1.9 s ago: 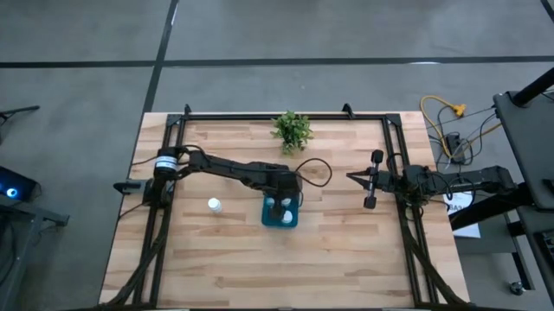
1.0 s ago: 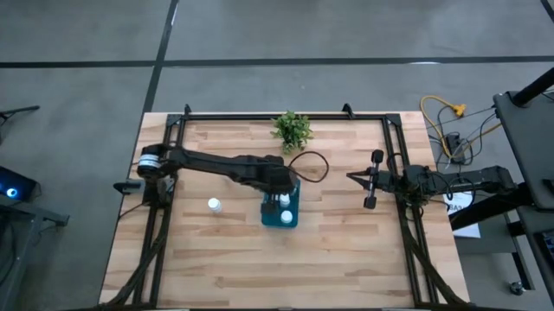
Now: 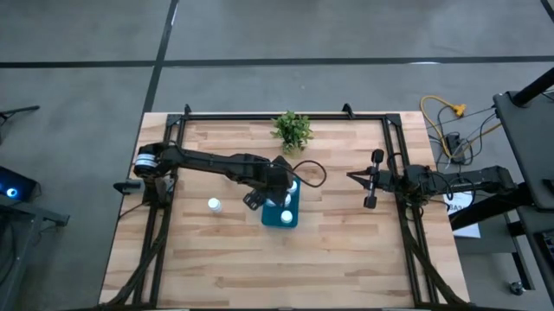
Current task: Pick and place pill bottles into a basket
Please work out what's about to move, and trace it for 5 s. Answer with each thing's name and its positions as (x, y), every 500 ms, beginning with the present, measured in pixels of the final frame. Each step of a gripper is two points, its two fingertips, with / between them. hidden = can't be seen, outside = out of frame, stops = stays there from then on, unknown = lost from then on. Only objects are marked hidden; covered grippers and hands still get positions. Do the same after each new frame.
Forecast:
robot's left gripper: (282, 181)/(270, 194) (281, 190)/(272, 197) (282, 195)/(272, 200) (282, 191)/(272, 197) (282, 192)/(272, 197) (282, 194)/(272, 199) stops

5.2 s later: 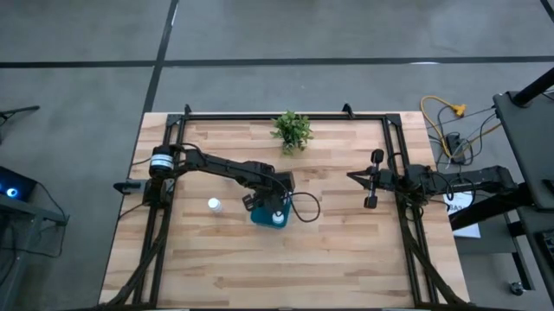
white pill bottle: (268, 200) (270, 199) (273, 196) (277, 192) (280, 183) (287, 176) (299, 173) (293, 161) (287, 150) (283, 141) (283, 138)
robot's left gripper: (280, 197)/(273, 201) (281, 195)/(274, 198) (282, 194)/(275, 198) (285, 185)/(278, 191) (287, 176)/(281, 182) (293, 168)/(290, 177) (303, 164)/(303, 175) (296, 144)/(296, 154) (277, 132)/(277, 140) (280, 128)/(280, 134) (278, 126)/(278, 131)
robot's right gripper: (346, 174)/(346, 174) (346, 174)/(346, 174) (346, 174)/(346, 174) (346, 174)/(346, 174) (346, 174)/(346, 174) (346, 174)/(346, 174) (346, 174)/(346, 174) (347, 170)/(347, 170) (347, 175)/(347, 175) (324, 170)/(326, 162) (307, 170)/(313, 148)

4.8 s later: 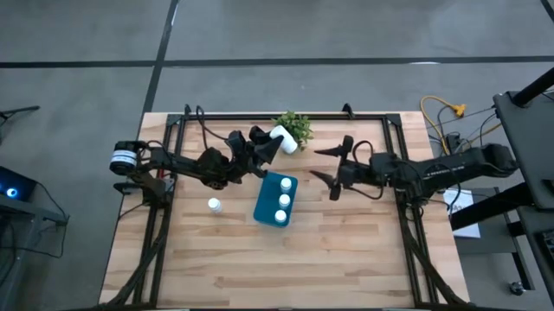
robot's right gripper: (310, 170)/(314, 153) (305, 163)/(312, 140) (294, 155)/(304, 134) (288, 152)/(298, 131) (278, 148)/(288, 127) (279, 145)/(287, 128) (281, 143)/(287, 130) (280, 146)/(286, 131) (282, 148)/(288, 134) (283, 150)/(289, 135) (282, 154)/(288, 136)

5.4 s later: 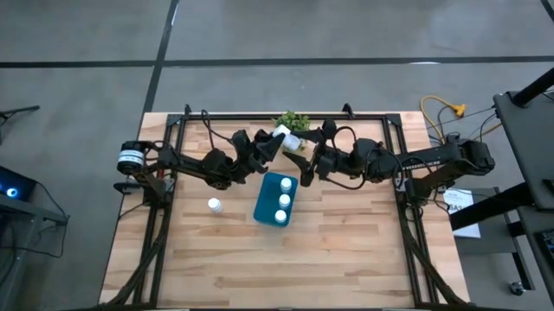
robot's left gripper: (282, 127)/(281, 131) (281, 127)/(281, 131) (281, 127)/(281, 131) (281, 126)/(280, 130) (282, 127)/(281, 131) (284, 129)/(282, 136) (283, 129)/(281, 141) (269, 134)/(265, 150) (256, 140)/(253, 150) (242, 149)/(239, 159) (242, 156)/(237, 169)
robot's right gripper: (284, 150)/(291, 133) (284, 148)/(290, 131) (284, 147)/(290, 131) (285, 144)/(289, 132) (285, 144)/(289, 133) (284, 147)/(287, 136) (286, 145)/(289, 136) (295, 136)/(299, 127) (295, 138)/(299, 128) stops

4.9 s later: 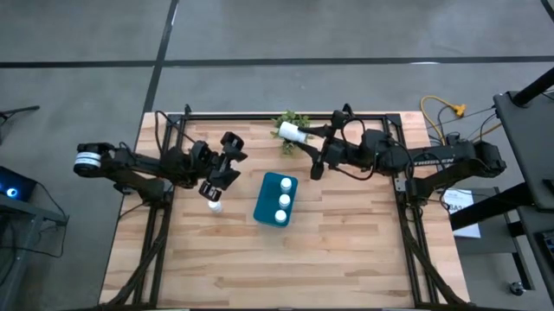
white pill bottle: (293, 132) (289, 143) (285, 152) (281, 161) (278, 170) (275, 174) (274, 180) stops
robot's left gripper: (242, 153)/(236, 168) (219, 173)/(218, 175) (203, 165)/(201, 169) stops
robot's right gripper: (294, 140)/(298, 130) (292, 152)/(294, 143) (291, 156)/(292, 147) (281, 167)/(280, 158) (277, 173)/(276, 165) (274, 175)/(273, 167) (274, 182)/(273, 175) stops

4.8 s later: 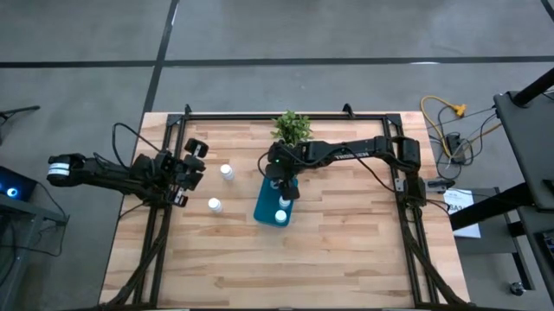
robot's left gripper: (201, 166)/(200, 170) (201, 166)/(199, 171) (198, 168)/(196, 173) (201, 173)/(199, 177) (209, 173)/(208, 177) (217, 176)/(216, 180) (220, 177)/(219, 184) (220, 180)/(219, 188) (226, 182)/(224, 190) (222, 192)/(220, 201) (219, 196)/(217, 210)
robot's right gripper: (273, 185)/(271, 177) (272, 183)/(270, 173) (266, 183)/(263, 173) (272, 178)/(270, 171) (294, 175)/(293, 173) (307, 173)/(307, 173) stops

